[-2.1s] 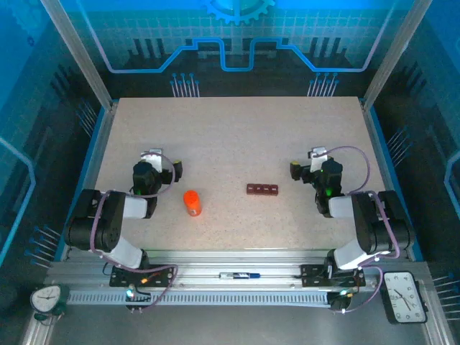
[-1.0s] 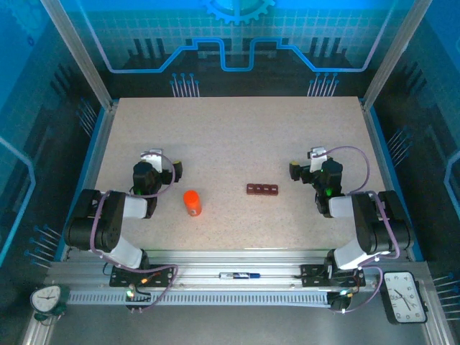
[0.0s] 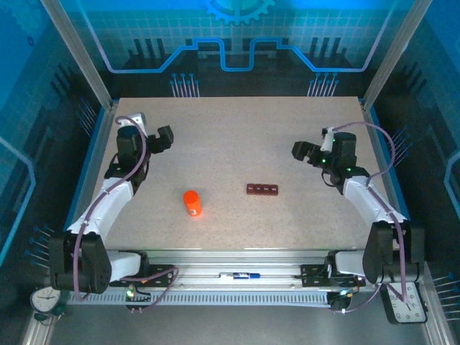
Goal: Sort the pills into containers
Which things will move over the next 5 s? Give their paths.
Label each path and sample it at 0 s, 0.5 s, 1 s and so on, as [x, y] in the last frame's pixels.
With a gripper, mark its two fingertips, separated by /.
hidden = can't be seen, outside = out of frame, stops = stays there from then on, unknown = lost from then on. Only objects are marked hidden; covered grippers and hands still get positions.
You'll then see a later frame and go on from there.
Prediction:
orange pill bottle: [192, 203] [192, 203] [192, 203] [192, 203] [194, 199] [200, 191] [221, 167] [229, 161] [233, 160] stops
robot's left gripper: [141, 136]/[165, 129] [155, 152]/[177, 142] [156, 161]/[178, 151] [149, 157]/[171, 145] [146, 157]/[168, 144] [146, 154]/[167, 142] [146, 154]/[168, 142] [146, 154]/[167, 141] [152, 157]/[172, 144] [159, 164]/[178, 151] [170, 167]/[189, 155]
robot's right gripper: [296, 147]/[316, 153] [255, 181]/[276, 175] [219, 214]/[237, 197] [191, 217]/[206, 196] [186, 213]/[202, 192] [194, 199]/[211, 181] [214, 176]/[234, 162] [228, 166]/[249, 156] [245, 162]/[266, 156] [256, 172]/[275, 173] [254, 175]/[271, 176]

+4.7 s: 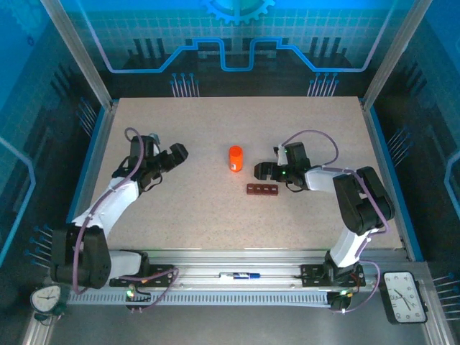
dark red pill organizer: [262, 189] [260, 193] [256, 197] [255, 198] [255, 198] [254, 198] [250, 183] [243, 171] stops
robot's left gripper: [165, 165]/[184, 153] [171, 165]/[189, 153] [172, 166]/[191, 154] [174, 163]/[192, 151] [172, 162]/[189, 148] [175, 165]/[191, 149] [205, 160]/[219, 149] [223, 157]/[235, 147] [229, 161]/[241, 152] [231, 163]/[243, 153] [233, 163]/[244, 154]
robot's right gripper: [256, 172]/[274, 173] [248, 184]/[265, 183] [240, 195]/[258, 194] [248, 202]/[268, 195] [251, 205]/[266, 198] [255, 203]/[262, 199] [248, 189]/[255, 186] [240, 178]/[247, 175] stops

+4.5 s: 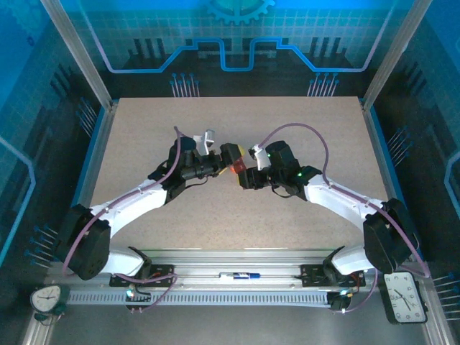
dark red pill organizer: [242, 172] [242, 174] [242, 176] [242, 178] [240, 195] [237, 201] [239, 198] [241, 195] stops
robot's left gripper: [231, 162]/[243, 153] [233, 163]/[244, 154] [237, 159]/[249, 150] [224, 151]/[236, 141] [199, 153]/[213, 141] [199, 156]/[213, 143] [200, 156]/[213, 143] [200, 155]/[215, 143] [206, 166]/[228, 163] [209, 179]/[232, 184] [213, 189]/[235, 199]
robot's right gripper: [239, 178]/[246, 176] [238, 178]/[245, 176] [237, 180]/[244, 178] [241, 186]/[248, 184] [240, 203]/[246, 198] [237, 210]/[245, 199] [246, 212]/[258, 200] [257, 196]/[271, 188] [251, 187]/[266, 181] [248, 190]/[264, 185] [247, 190]/[263, 186]

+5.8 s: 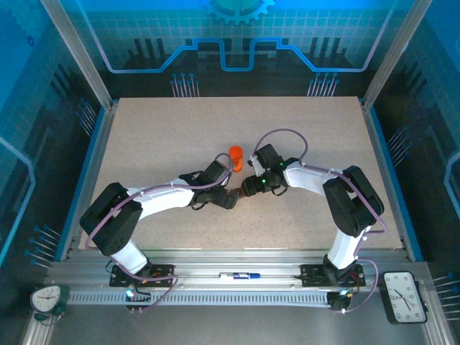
dark red pill organizer: [240, 193] [239, 193] [239, 193] [239, 193] [239, 193] [239, 193] [238, 193] [236, 191] [234, 188] [233, 183] [233, 180]
robot's left gripper: [209, 189]/[231, 199] [205, 184]/[228, 193] [200, 178]/[223, 184] [201, 178]/[224, 184] [204, 163]/[227, 167] [186, 151]/[210, 149] [182, 150]/[206, 148] [181, 150]/[206, 148] [181, 150]/[205, 148] [181, 151]/[205, 148] [181, 154]/[204, 151]
robot's right gripper: [246, 190]/[261, 186] [246, 190]/[260, 186] [245, 190]/[259, 186] [244, 190]/[259, 186] [244, 185]/[261, 181] [224, 207]/[240, 201] [219, 212]/[235, 207] [218, 205]/[234, 201] [215, 202]/[230, 198] [208, 196]/[222, 193] [213, 184]/[228, 180]

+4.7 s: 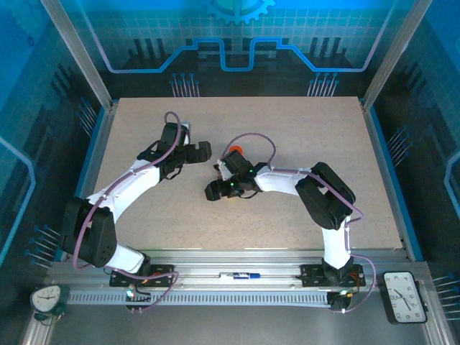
orange pill bottle: [236, 159] [236, 159] [236, 159] [236, 159] [236, 159] [236, 159] [236, 159] [236, 159] [236, 158] [238, 157] [242, 152]
robot's left gripper: [182, 152]/[206, 149] [183, 166]/[205, 162] [202, 180]/[223, 176] [214, 183]/[234, 180] [219, 178]/[239, 175] [220, 175]/[240, 172] [182, 151]/[201, 141] [174, 153]/[191, 141] [176, 154]/[193, 141] [177, 156]/[194, 143] [181, 150]/[197, 138]
robot's right gripper: [208, 196]/[222, 193] [222, 170]/[243, 166] [263, 146]/[287, 148] [274, 150]/[294, 157] [270, 157]/[289, 164] [270, 153]/[287, 158] [236, 143]/[256, 142] [225, 155]/[245, 149] [229, 158]/[244, 153] [230, 159]/[241, 156] [238, 152]/[249, 150]

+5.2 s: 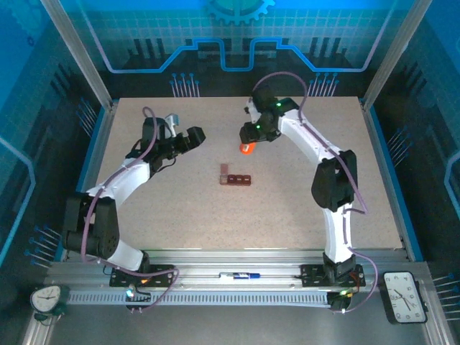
orange pill bottle: [249, 142] [258, 129] [250, 133] [241, 137] [235, 136] [232, 133] [233, 131] [234, 129] [234, 129] [235, 130] [239, 133]
robot's left gripper: [186, 144]/[203, 135] [214, 125]/[231, 132] [234, 134]/[247, 150] [236, 135]/[247, 148] [240, 140]/[247, 149] [230, 134]/[237, 140] [231, 131]/[236, 136] [238, 137]/[243, 141] [238, 136]/[243, 141] [238, 136]/[243, 141] [236, 130]/[242, 136]
robot's right gripper: [245, 141]/[256, 139] [257, 126]/[267, 125] [250, 130]/[259, 129] [237, 137]/[245, 136] [236, 139]/[244, 138] [242, 137]/[255, 137] [255, 124]/[267, 129] [237, 118]/[248, 123] [229, 125]/[237, 128] [232, 125]/[238, 128] [238, 122]/[244, 125]

